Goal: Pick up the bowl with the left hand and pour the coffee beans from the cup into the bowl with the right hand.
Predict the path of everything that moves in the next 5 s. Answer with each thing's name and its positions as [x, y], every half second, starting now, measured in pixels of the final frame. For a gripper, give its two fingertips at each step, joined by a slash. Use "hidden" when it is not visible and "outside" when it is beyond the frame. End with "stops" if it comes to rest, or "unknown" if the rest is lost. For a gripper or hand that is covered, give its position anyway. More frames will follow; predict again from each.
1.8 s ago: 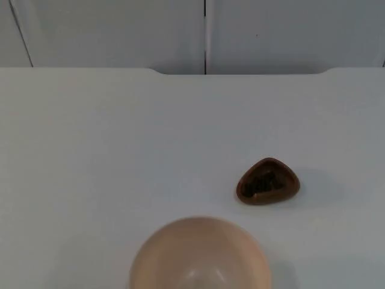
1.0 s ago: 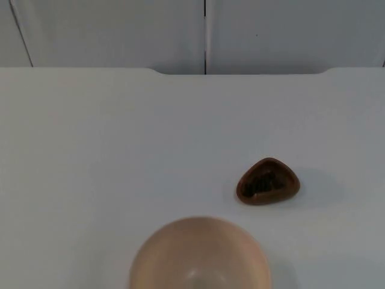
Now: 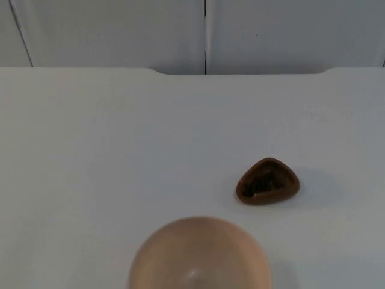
peach plastic bowl: [200, 275] [200, 275] [200, 275] [200, 275] [200, 275] [200, 275] [200, 275] [200, 275] [200, 275] [194, 275] [190, 273]
robot's left gripper: outside outside outside/[15, 152] outside/[44, 193] [33, 232]/[101, 233] [79, 256]/[145, 259] [88, 271]/[151, 273] [89, 274]/[151, 278] [108, 272]/[164, 276] [118, 272]/[160, 275] [138, 273]/[139, 273]

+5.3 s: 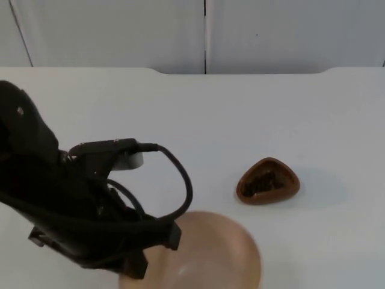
peach plastic bowl: [189, 271] [204, 234] [158, 188] [68, 162] [67, 159] [66, 158] [65, 162] [78, 167] [79, 165] stops
robot's left gripper: [140, 272]/[141, 272] [158, 228]/[159, 229] [112, 185]/[113, 185] [18, 161]/[18, 161] [32, 161]/[33, 161] [12, 165]/[13, 165] [4, 166]/[5, 166] [20, 169]/[21, 169] [20, 168]/[21, 168] [22, 166]/[23, 166] [23, 165]/[23, 165]
robot's right gripper: outside outside outside outside outside outside outside outside outside outside [364, 94]/outside

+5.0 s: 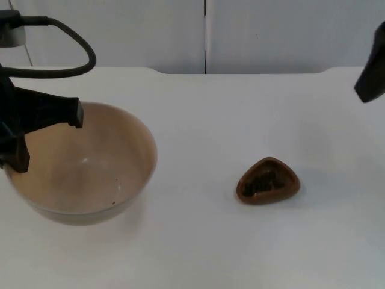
triangular wooden cup: [268, 182] [268, 182] [268, 182] [268, 182] [268, 181] [268, 180] [271, 179] [271, 172] [273, 155] [283, 122] [294, 88]
coffee beans: [262, 184] [262, 184] [262, 184] [262, 184] [261, 183] [262, 182] [264, 181] [265, 175] [266, 160] [276, 127] [286, 94]
robot's right gripper: [364, 94]/outside [312, 111]/[363, 96] [282, 137]/[327, 116] [276, 159]/[319, 138] [268, 175]/[307, 157] [273, 176]/[298, 165] [282, 173]/[290, 170] [283, 169]/[290, 166] [288, 146]/[294, 143] [294, 114]/[301, 112] [314, 69]/[321, 67]

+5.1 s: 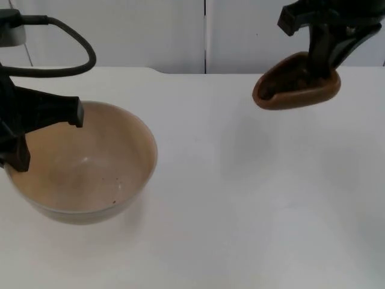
triangular wooden cup: [297, 81] [229, 59] [165, 46] [151, 40] [157, 29] [143, 6] [130, 1] [120, 0] [120, 0] hidden hidden
coffee beans: [288, 88] [219, 67] [155, 56] [140, 53] [144, 46] [128, 27] [114, 12] [104, 67] [100, 195] [96, 194] [96, 193]
robot's right gripper: [314, 70]/[321, 67] [248, 46]/[256, 44] [168, 28]/[176, 25] [168, 26]/[176, 22] outside outside outside outside outside outside outside

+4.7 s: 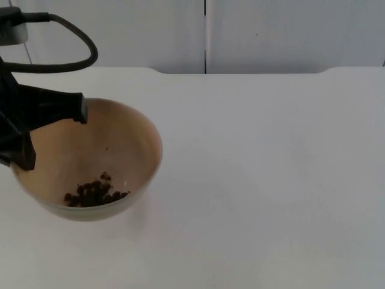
peach plastic bowl: [87, 160] [87, 159] [87, 159] [87, 159] [87, 159] [87, 158] [88, 156] [92, 159] [111, 177] [128, 193] [130, 201]
triangular wooden cup: hidden hidden hidden [125, 0] [127, 2] [151, 11] [174, 19] [200, 35] [234, 80] [263, 125] [267, 171]
coffee beans: [95, 193] [97, 193] [97, 193] [97, 193] [97, 192] [98, 191] [98, 189] [102, 192] [119, 208] [134, 223] [136, 229]
robot's left gripper: [29, 163]/[30, 163] [29, 163]/[30, 163] [29, 163]/[30, 163] [30, 163]/[31, 163] [30, 163]/[31, 162] [30, 163]/[31, 162] [33, 159]/[34, 159] [32, 158]/[33, 158] [59, 167]/[60, 167] [82, 198]/[83, 198] [91, 205]/[91, 205]
robot's right gripper: outside outside outside outside outside outside [171, 17]/[179, 13] [214, 11]/[222, 8] [257, 52]/[264, 50] [279, 121]/[285, 119] [285, 164]/[291, 162]

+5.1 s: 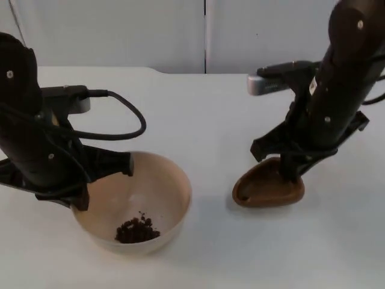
peach plastic bowl: [131, 203] [128, 201] [126, 199] [124, 200] [123, 203] stops
triangular wooden cup: [268, 184] [269, 197] [269, 199] stops
robot's left gripper: [86, 204]/[87, 204] [81, 201]/[82, 201] [81, 200]/[81, 200] [80, 205]/[81, 205] [68, 212]/[89, 213] [47, 209]/[107, 212] [42, 153]/[105, 152] outside/[61, 8] outside outside outside
robot's right gripper: [286, 172]/[293, 170] [289, 188]/[295, 187] [289, 189]/[295, 187] [290, 191]/[296, 189] [278, 195]/[308, 186] [273, 194]/[311, 183] [274, 141]/[314, 132] [310, 22]/[357, 13] outside outside outside

